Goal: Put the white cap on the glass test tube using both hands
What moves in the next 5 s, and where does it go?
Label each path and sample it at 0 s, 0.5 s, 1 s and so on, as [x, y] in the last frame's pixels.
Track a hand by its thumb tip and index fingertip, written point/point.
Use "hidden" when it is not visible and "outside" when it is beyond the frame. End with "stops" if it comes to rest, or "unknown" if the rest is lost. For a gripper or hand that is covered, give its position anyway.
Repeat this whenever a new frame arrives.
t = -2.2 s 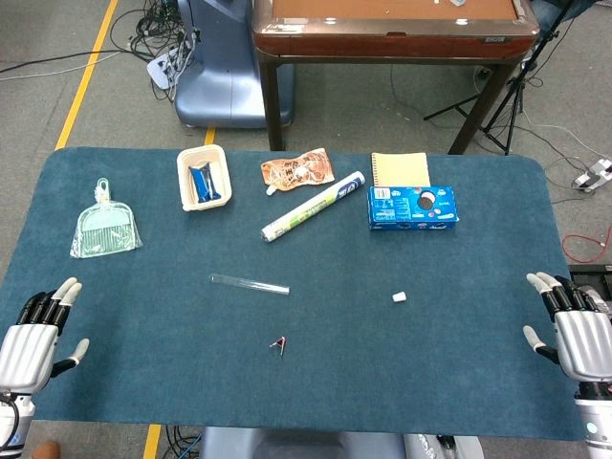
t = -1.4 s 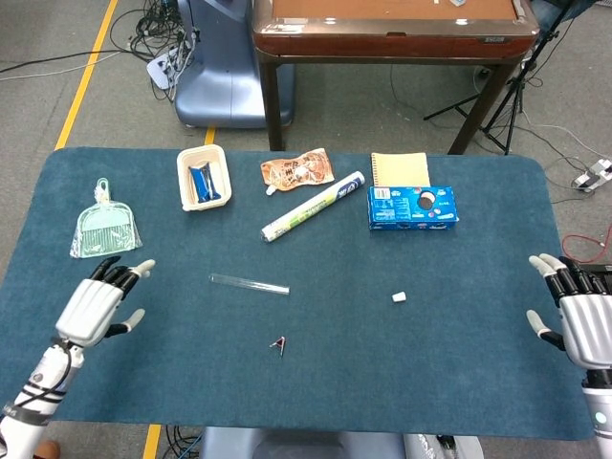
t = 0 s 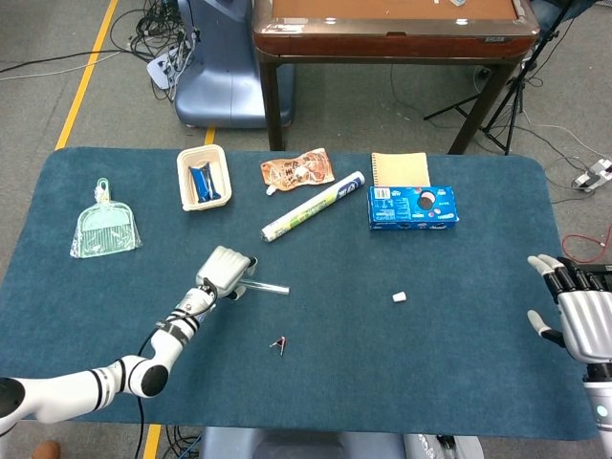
glass test tube: [250, 284] [250, 284] [249, 284] [249, 284] [251, 287] [231, 281] [217, 280] [210, 282] stops
left robot hand: [243, 288]/[251, 272] [251, 290]/[258, 275] [252, 291]/[259, 277] [252, 291]/[258, 277] [254, 293]/[257, 280] [235, 288]/[236, 274] [221, 287]/[222, 274] [215, 290]/[215, 276] stops
right robot hand: [530, 312]/[530, 258] [535, 314]/[535, 259] [537, 315]/[538, 261] [538, 316]/[538, 263] [527, 318]/[525, 269] [479, 318]/[465, 293] [445, 311]/[431, 298] [424, 305]/[411, 296] [414, 305]/[400, 297] [404, 305]/[391, 294] [405, 302]/[394, 282]

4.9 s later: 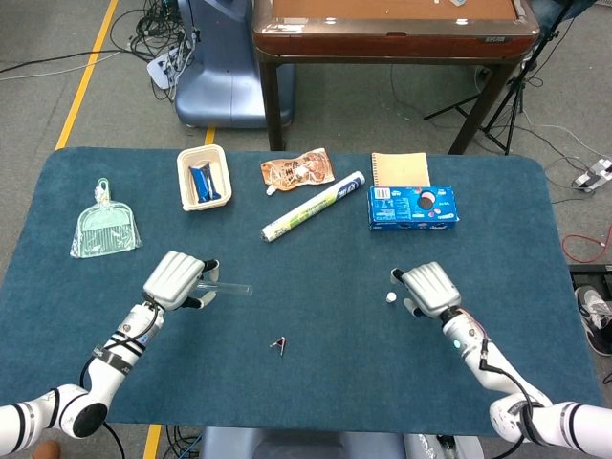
glass test tube: [209, 286] [210, 288] [210, 288] [208, 287] [207, 286] [210, 284] [229, 282] [250, 284] [258, 282] stops
small white cap: [391, 297] [391, 297] [391, 297] [391, 297] [390, 296] [382, 292] [349, 272] [317, 270] [307, 272] stops
left robot hand: [214, 293]/[214, 279] [215, 295]/[215, 281] [214, 294]/[214, 281] [213, 294]/[213, 281] [212, 293]/[212, 280] [215, 291]/[215, 278] [237, 288]/[236, 274] [259, 290]/[259, 277] [267, 287]/[267, 274] stops
right robot hand: [405, 301]/[394, 281] [400, 306]/[392, 291] [395, 305]/[389, 291] [392, 303]/[386, 290] [389, 302]/[385, 291] [381, 298]/[378, 287] [348, 280]/[346, 267] [317, 278]/[314, 265] [307, 280]/[304, 267] [305, 279]/[301, 267] [302, 280]/[299, 268]

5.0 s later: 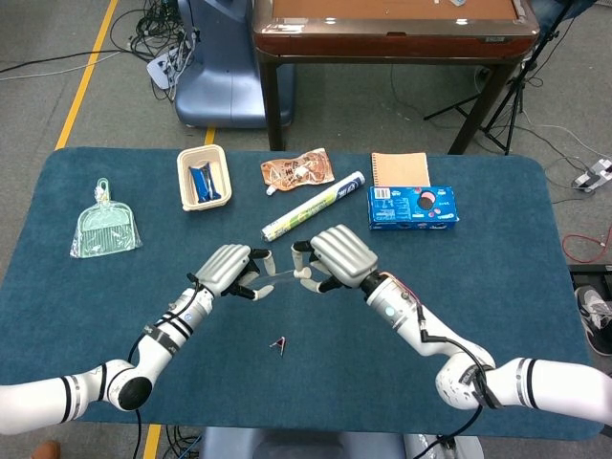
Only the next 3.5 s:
glass test tube: [262, 281] [263, 281] [266, 279] [254, 285] [257, 295] stops
small white cap: [302, 273] [303, 274] [309, 279] [295, 290] [295, 300] [300, 303] stops
left robot hand: [272, 287]/[272, 273] [271, 286]/[270, 273] [268, 285]/[268, 273] [254, 291]/[255, 279] [257, 301]/[258, 289] [261, 305]/[266, 287] [226, 298]/[233, 268] [142, 283]/[141, 249]
right robot hand: [302, 280]/[299, 268] [301, 281]/[296, 267] [297, 290]/[287, 261] [340, 275]/[332, 244] [383, 270]/[379, 238] [405, 269]/[403, 238] [435, 277]/[435, 246] [487, 301]/[486, 271]

